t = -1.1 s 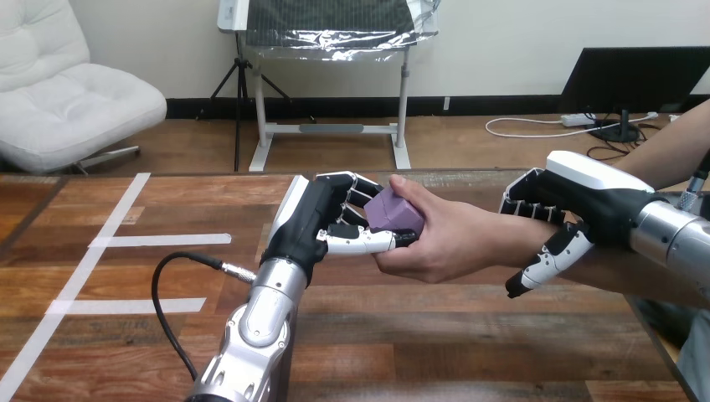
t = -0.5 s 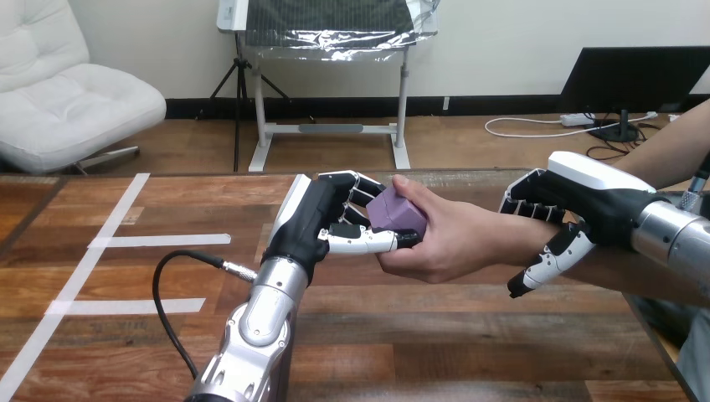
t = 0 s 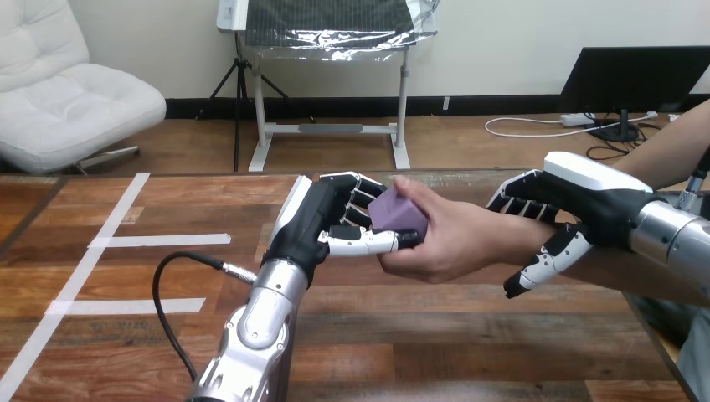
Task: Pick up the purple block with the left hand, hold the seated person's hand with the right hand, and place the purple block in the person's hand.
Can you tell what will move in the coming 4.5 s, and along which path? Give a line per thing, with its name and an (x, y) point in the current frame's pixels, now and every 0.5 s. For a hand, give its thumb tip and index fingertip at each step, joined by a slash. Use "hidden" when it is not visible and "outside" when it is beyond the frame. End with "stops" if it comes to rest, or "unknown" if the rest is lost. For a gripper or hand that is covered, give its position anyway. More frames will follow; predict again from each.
purple block: (397, 217) (401, 204) (402, 212) (404, 218) (405, 220) (406, 222) (407, 224) (407, 227) (409, 231) (410, 232)
left robot hand: (419, 238)/(392, 193) (415, 210)/(392, 179) (402, 186)/(388, 170) (387, 176)/(379, 165) (379, 179)/(373, 166) (372, 184)/(367, 168) (354, 185)/(351, 164) (334, 185)/(333, 159) (304, 195)/(309, 153) (270, 207)/(276, 145)
right robot hand: (507, 292)/(487, 209) (503, 292)/(486, 204) (500, 292)/(484, 206) (489, 287)/(478, 209) (485, 267)/(479, 194) (485, 243)/(481, 175) (495, 218)/(486, 154) (507, 191)/(493, 133) (525, 190)/(486, 131) (546, 208)/(481, 139)
person's hand: (396, 179)/(377, 249) (401, 167)/(375, 233) (403, 172)/(374, 228) (405, 179)/(376, 227) (406, 182)/(377, 229) (407, 184)/(377, 232) (408, 187)/(378, 234) (408, 190)/(379, 237) stops

